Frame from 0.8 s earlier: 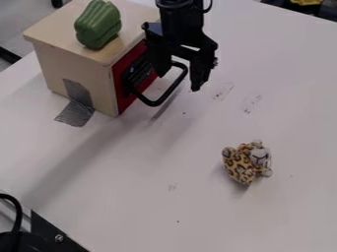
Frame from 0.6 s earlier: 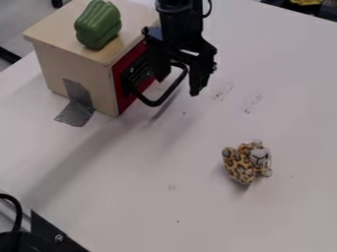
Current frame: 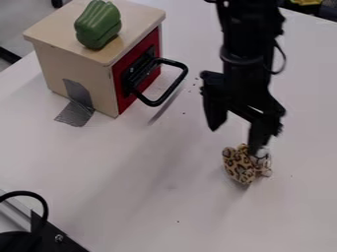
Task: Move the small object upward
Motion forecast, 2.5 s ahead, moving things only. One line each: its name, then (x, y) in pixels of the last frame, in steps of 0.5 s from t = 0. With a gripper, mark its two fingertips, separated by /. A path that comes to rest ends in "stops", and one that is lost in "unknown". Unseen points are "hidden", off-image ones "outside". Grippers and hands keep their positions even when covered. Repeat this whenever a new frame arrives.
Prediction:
leopard plush toy: (246, 162) (248, 166) (248, 167) (247, 167) (244, 160) (267, 92)
black robot gripper: (214, 130)/(252, 154) (239, 171)/(271, 200) (240, 173)/(261, 192) (242, 173)/(252, 182) (238, 164)/(245, 171) (263, 96)/(271, 102)

